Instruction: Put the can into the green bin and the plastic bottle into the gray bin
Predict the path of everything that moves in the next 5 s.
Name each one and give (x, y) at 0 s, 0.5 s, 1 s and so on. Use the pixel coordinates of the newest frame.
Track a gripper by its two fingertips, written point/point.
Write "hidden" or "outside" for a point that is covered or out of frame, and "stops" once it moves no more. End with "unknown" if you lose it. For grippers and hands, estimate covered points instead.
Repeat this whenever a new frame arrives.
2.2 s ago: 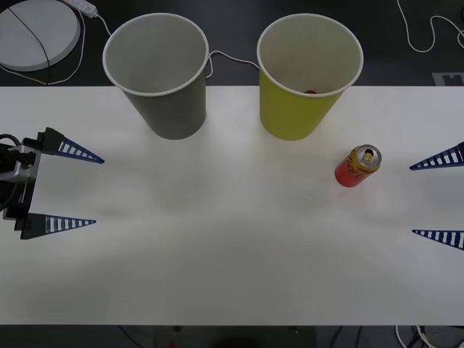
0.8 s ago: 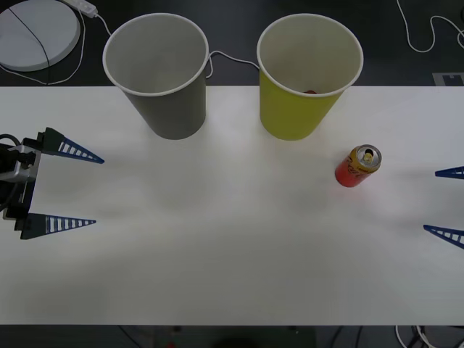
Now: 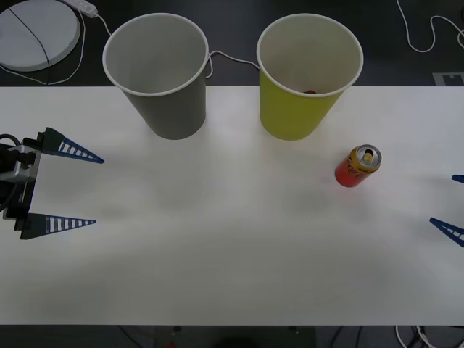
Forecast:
red and yellow Coca-Cola can: (358, 166) (358, 166) (358, 166) (358, 166) (358, 166) (358, 166) (358, 166) (355, 163) (355, 160) (366, 160) (383, 161)
robot's right gripper: (433, 220)/(453, 180) (421, 217)/(445, 184) (396, 214)/(423, 185) (371, 206)/(400, 178) (349, 193)/(380, 168) (332, 182)/(363, 158) (323, 176)/(354, 152) (329, 169)/(345, 157) (338, 164)/(345, 158) (341, 166)/(347, 158) (359, 173)/(364, 164)

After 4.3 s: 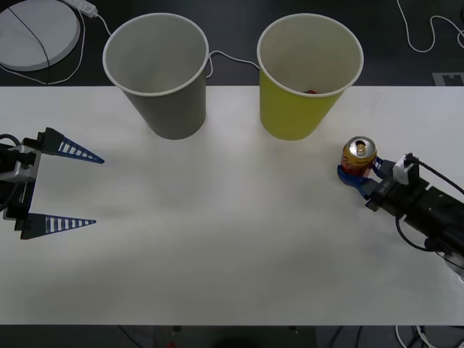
red and yellow Coca-Cola can: (358, 159) (375, 161) (393, 162) (403, 135) (408, 91) (398, 50) (365, 28) (334, 8) (325, 13) (296, 60) (285, 78)
robot's right gripper: (340, 164)/(346, 157) (348, 171)/(353, 162) (371, 174)/(376, 164) (390, 167)/(394, 156) (401, 125)/(405, 114) (378, 70)/(385, 60) (351, 35)/(359, 27) (323, 26)/(332, 18) (315, 32)/(323, 23) (305, 45)/(336, 10) (335, 46)/(364, 7)

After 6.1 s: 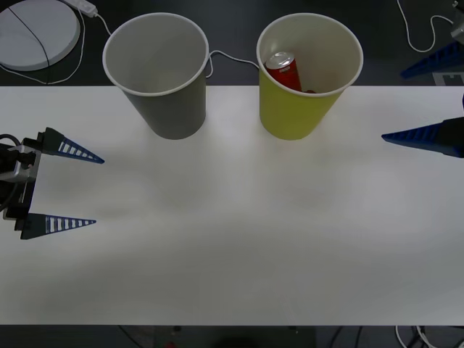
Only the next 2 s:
robot's right gripper: (387, 135)/(403, 78) (396, 174)/(401, 113) (404, 196)/(404, 137) (412, 212)/(411, 154) (419, 222)/(416, 165)

